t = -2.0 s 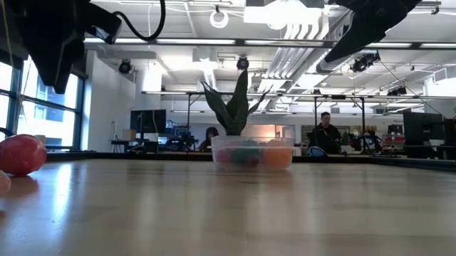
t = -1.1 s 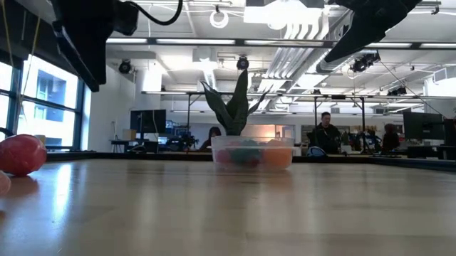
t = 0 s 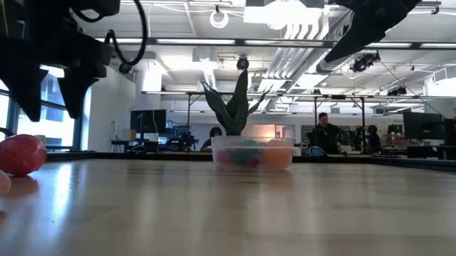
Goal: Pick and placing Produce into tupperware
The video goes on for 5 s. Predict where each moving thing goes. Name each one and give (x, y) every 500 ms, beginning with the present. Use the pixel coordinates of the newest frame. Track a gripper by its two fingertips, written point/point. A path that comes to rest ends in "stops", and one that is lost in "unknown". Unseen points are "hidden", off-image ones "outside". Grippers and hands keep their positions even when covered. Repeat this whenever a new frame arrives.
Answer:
red toy mango: (21, 154) (21, 154) (23, 154) (26, 154) (30, 154) (31, 154) (30, 154) (29, 155) (28, 155) (29, 155) (63, 137)
robot's left gripper: (77, 120)/(45, 124) (77, 128)/(24, 124) (70, 156)/(1, 156) (68, 173)/outside (72, 173)/(6, 178) (72, 174)/(24, 181) (48, 175)/(27, 182) (43, 172)/(32, 182) (40, 173)/(31, 180) (38, 173)/(30, 180) (68, 163)/(59, 166)

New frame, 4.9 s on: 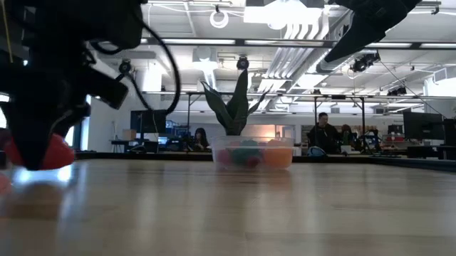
red toy mango: (39, 151) (160, 84) (228, 63) (236, 109) (236, 126) (239, 129) (239, 128) (234, 135) (234, 141) stops
robot's left gripper: (55, 170)/(45, 175) (170, 104)/(172, 102) (234, 71)/(241, 64) (241, 124)/(249, 121) (240, 139)/(247, 138) (241, 137)/(249, 136) (241, 133)/(250, 133) (236, 135)/(244, 136) (233, 133)/(245, 133) (171, 96)/(186, 88) (113, 86)/(112, 83)

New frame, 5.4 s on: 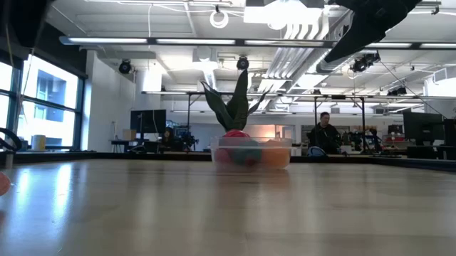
robot's left gripper: (46, 57)/(28, 53) (62, 50)/(14, 8) (55, 77)/outside (59, 99)/(5, 89) (3, 158)/outside (25, 176)/outside (44, 201)/outside (56, 198)/(16, 222) (42, 203)/(7, 225) (28, 208)/(7, 221) (26, 211)/(10, 221)

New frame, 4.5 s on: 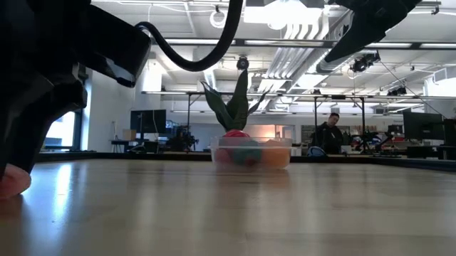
small peach-colored toy produce: (10, 181) (9, 181) (33, 168) (142, 122) (249, 81) (261, 98) (259, 119) (258, 139) (259, 143) stops
robot's left gripper: (28, 208)/(7, 221) (26, 211)/(10, 221) (62, 195)/(48, 203) (172, 133)/(174, 135) (257, 86)/(263, 85) (259, 103)/(264, 101) (263, 126)/(268, 124) (259, 138)/(264, 137) (255, 138)/(263, 137) (261, 117)/(272, 110) (229, 70)/(237, 61)

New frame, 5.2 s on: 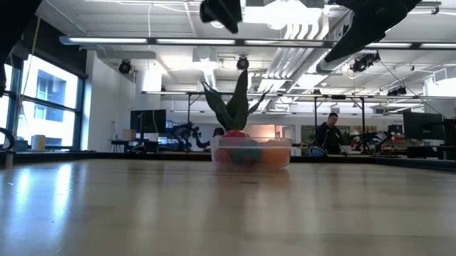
robot's left gripper: (236, 39)/(240, 30) outside outside outside outside outside (113, 27)/(110, 22) (115, 43)/(112, 39) stops
robot's right gripper: (329, 59)/(326, 61) (329, 59)/(326, 61) (329, 59)/(326, 61) (329, 59)/(326, 61) (329, 59)/(326, 61) (329, 59)/(326, 61) (329, 59)/(326, 61) (328, 59)/(326, 61) (302, 13)/(302, 23) outside outside

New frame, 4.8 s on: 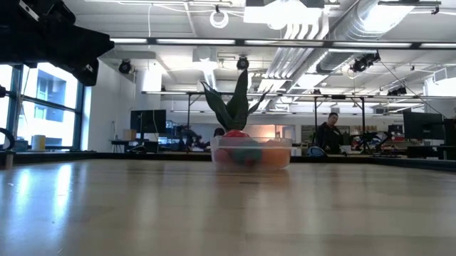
robot's right gripper: outside outside (357, 17)/(355, 23) (349, 51)/(348, 55) (351, 83)/(350, 85) stops

